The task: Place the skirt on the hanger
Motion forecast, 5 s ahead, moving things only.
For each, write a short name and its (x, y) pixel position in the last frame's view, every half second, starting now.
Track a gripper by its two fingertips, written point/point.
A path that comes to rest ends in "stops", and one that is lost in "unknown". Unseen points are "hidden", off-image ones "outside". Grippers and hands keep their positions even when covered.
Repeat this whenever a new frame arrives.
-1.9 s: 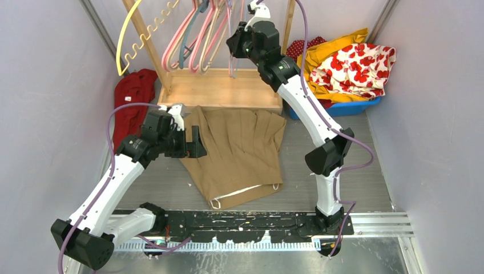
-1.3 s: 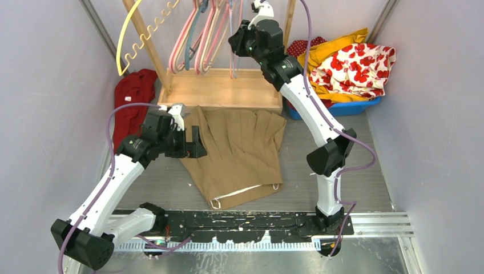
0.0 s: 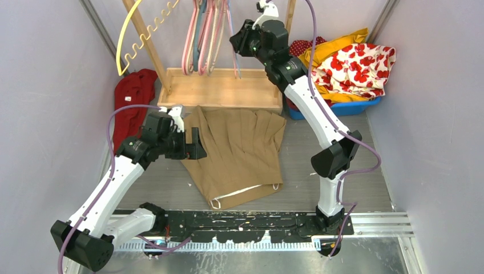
robot's right gripper: (231, 39)/(236, 39) (236, 40)/(237, 40) (248, 39)/(249, 39) (235, 42)/(249, 42) (206, 42)/(218, 39) (198, 38)/(210, 37) (201, 34)/(208, 33) (212, 31)/(219, 31) (223, 32)/(239, 32) (193, 45)/(205, 42) (194, 40)/(206, 38)

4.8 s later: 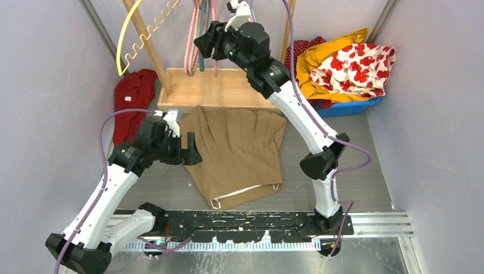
blue-grey plastic hanger: (202, 32) (201, 32) (201, 32) (200, 32) (200, 34) (204, 34) (207, 34) (209, 32) (212, 32) stops
robot's right gripper: (194, 41)/(206, 40) (199, 36)/(208, 35) (201, 33)/(211, 33) (196, 37)/(205, 37) (193, 45)/(198, 45) (192, 47)/(202, 47) (197, 49)/(209, 49) (202, 50)/(214, 50) (206, 45)/(221, 46) (214, 43)/(224, 44) (216, 41)/(223, 41)

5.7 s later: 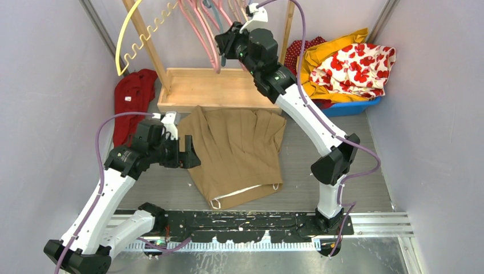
blue-grey plastic hanger: (217, 29) (219, 31) (221, 29) (217, 30) (225, 35) (245, 59) (261, 101) (245, 168) (241, 182) (238, 185) (240, 161)
robot's left gripper: (181, 161)/(200, 162) (179, 161)/(200, 162) (178, 160)/(199, 161) (178, 160)/(199, 160) (178, 160)/(199, 160) (178, 160)/(199, 160) (182, 161)/(202, 160) (186, 163)/(203, 164) (195, 174)/(213, 180) (199, 178)/(203, 181) (206, 180)/(207, 181)
robot's right gripper: (217, 37)/(220, 37) (218, 39)/(222, 39) (226, 39)/(229, 38) (214, 33)/(218, 32) (231, 46)/(235, 45) (253, 71)/(257, 69) (282, 117)/(285, 116) (272, 176)/(274, 175) (272, 188)/(273, 188) (268, 191)/(269, 190) (264, 194)/(269, 193)

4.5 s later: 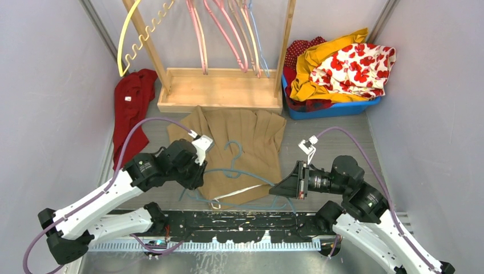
blue-grey plastic hanger: (237, 185) (240, 159) (239, 156) (251, 171) (263, 187) (274, 201) (274, 201) (274, 201) (275, 202) stops
robot's left gripper: (199, 180)/(202, 182) (207, 180)/(209, 180) (204, 181)/(205, 182) (211, 195)/(212, 196) (216, 196)/(217, 197) (218, 194)/(218, 195) (215, 186)/(219, 192) (207, 178)/(217, 187) (212, 194)/(215, 196) (209, 201)/(211, 202) (205, 201)/(211, 202)
robot's right gripper: (268, 191)/(269, 190) (264, 194)/(270, 193) (299, 180)/(310, 177) (280, 160)/(294, 154) (271, 184)/(279, 176) (267, 192)/(272, 187) (266, 192)/(267, 191) (269, 192)/(270, 191) (274, 191)/(275, 190) (277, 197)/(278, 196) (279, 193)/(280, 193)

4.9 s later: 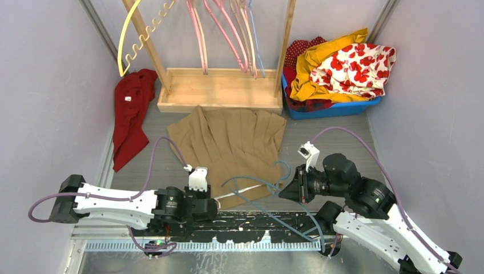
robot's left gripper: (205, 201)/(210, 202) (207, 202)/(215, 203) (220, 199)/(226, 200) (218, 200)/(226, 201) (218, 200)/(225, 200) (214, 202)/(226, 202) (219, 202)/(221, 202) (217, 200)/(219, 200) (214, 198)/(219, 198) stops

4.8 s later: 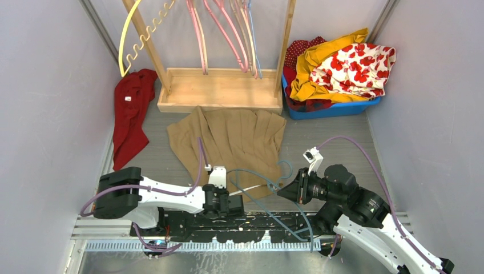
robot's left gripper: (217, 198)/(217, 198) (216, 195)/(217, 195) (215, 204)/(220, 205) (217, 205)/(221, 206) (214, 205)/(219, 206) (216, 207)/(220, 208) (214, 205)/(215, 206) (212, 202)/(212, 203) (209, 203)/(213, 204) (209, 206)/(215, 208) (216, 207)/(221, 209)

